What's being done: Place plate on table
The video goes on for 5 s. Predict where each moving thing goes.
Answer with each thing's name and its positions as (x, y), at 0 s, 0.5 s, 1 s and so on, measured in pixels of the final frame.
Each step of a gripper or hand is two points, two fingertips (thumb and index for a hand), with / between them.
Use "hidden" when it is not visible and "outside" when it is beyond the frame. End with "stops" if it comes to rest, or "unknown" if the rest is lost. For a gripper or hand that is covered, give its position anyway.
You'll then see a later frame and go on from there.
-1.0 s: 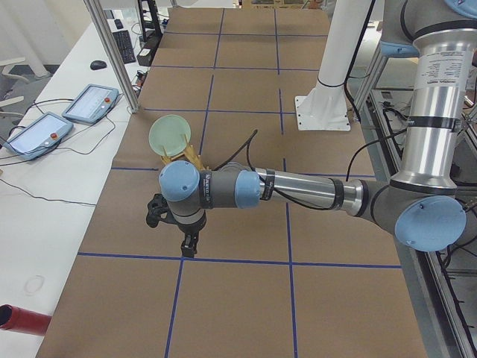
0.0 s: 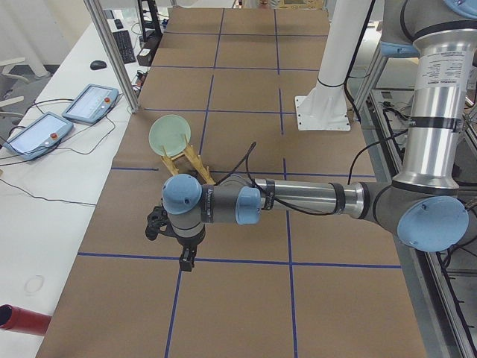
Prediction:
pale green plate: (170, 135) (170, 135) (170, 135) (170, 135) (170, 135) (170, 135) (170, 133) (168, 121) (166, 109) (187, 110) (219, 117)
robot gripper: (186, 271)/(187, 266) (178, 225)/(180, 221) (170, 180)/(172, 175) (166, 150)/(168, 145) (166, 135)/(168, 130) (166, 130)/(168, 125) (166, 125)/(168, 121) (166, 112)/(167, 108) (166, 99)/(167, 95) (183, 97)/(185, 94) (210, 102)/(212, 99)
human hand on the left: outside outside outside outside outside outside (60, 13)/(59, 21) (51, 16)/(50, 24) (42, 20)/(42, 27) (47, 16)/(46, 22) (59, 8)/(56, 12)
human hand on the right: outside outside outside outside outside outside (82, 11)/(86, 16) (75, 13)/(79, 17) (68, 14)/(72, 19) (72, 12)/(75, 17) (81, 8)/(84, 12)

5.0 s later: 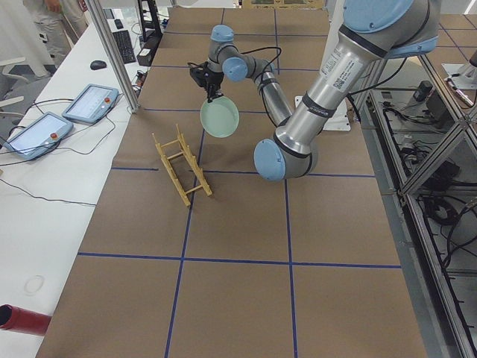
pale green plate: (220, 117) (228, 124) (235, 131) (243, 138) stops
robot gripper: (210, 102)/(212, 99) (219, 109)/(221, 106) (229, 115)/(229, 112) (238, 122)/(237, 118) (204, 139)/(204, 135) (167, 157)/(168, 153) (180, 201)/(181, 196) (194, 244)/(194, 240) (201, 266)/(202, 261) (203, 263)/(204, 258) (205, 260)/(206, 255)
human hand on the left: (59, 7)/(57, 12) (70, 26)/(70, 29) (80, 45)/(84, 46) (91, 64)/(98, 63) (95, 65)/(103, 64) (98, 65)/(107, 63) (97, 65)/(106, 64) (97, 65)/(106, 64) (101, 60)/(109, 58) (108, 48)/(116, 46) (116, 35)/(122, 34)

